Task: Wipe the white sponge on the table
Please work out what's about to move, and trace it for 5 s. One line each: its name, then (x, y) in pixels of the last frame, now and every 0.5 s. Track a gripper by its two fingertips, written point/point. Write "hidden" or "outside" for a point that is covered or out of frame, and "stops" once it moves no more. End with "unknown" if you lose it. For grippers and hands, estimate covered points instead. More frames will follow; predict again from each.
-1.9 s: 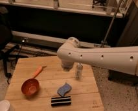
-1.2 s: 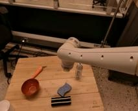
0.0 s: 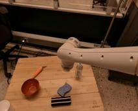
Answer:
robot's right gripper: (65, 70)/(65, 69) (64, 75)/(64, 74) (66, 81)/(66, 75) (66, 87)/(65, 73) (67, 89)/(64, 74) (67, 91)/(62, 77) (67, 93)/(60, 79) (66, 93)/(59, 80) (66, 94)/(59, 81) (66, 94)/(59, 83) (65, 92)/(60, 83)

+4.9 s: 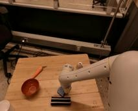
blue sponge: (64, 89) (64, 89) (64, 89) (63, 89) (62, 88) (61, 89) (58, 89) (55, 88) (53, 85) (53, 81) (57, 77)
robot's right gripper: (66, 93)/(60, 83) (66, 92)/(61, 83) (65, 92)/(60, 82) (65, 92)/(60, 82) (63, 92)/(58, 83) (60, 90)/(57, 84) (58, 89)/(55, 84) (53, 89)/(50, 84) (49, 85)/(46, 81) (51, 81)/(48, 76) (57, 77)/(54, 73)

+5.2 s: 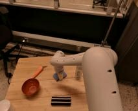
blue sponge: (60, 76) (63, 78) (66, 80) (67, 83) (63, 87) (58, 89) (55, 88) (53, 87) (53, 82) (54, 79) (59, 76)
robot's right gripper: (59, 77)/(57, 72) (65, 78)/(63, 74) (66, 80)/(64, 75) (66, 84)/(64, 79) (62, 87)/(60, 82) (57, 90)/(54, 85) (53, 89)/(50, 84) (52, 87)/(49, 82) (52, 83)/(49, 78) (52, 79)/(50, 75) (57, 76)/(55, 71)

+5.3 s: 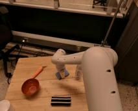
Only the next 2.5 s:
blue sponge: (62, 74) (67, 76) (70, 81) (68, 88) (62, 91) (58, 94)
robot's right gripper: (61, 75)/(59, 71) (67, 77)/(65, 72) (68, 83)/(67, 78) (68, 90)/(66, 84) (63, 94)/(61, 88) (56, 95)/(53, 90)

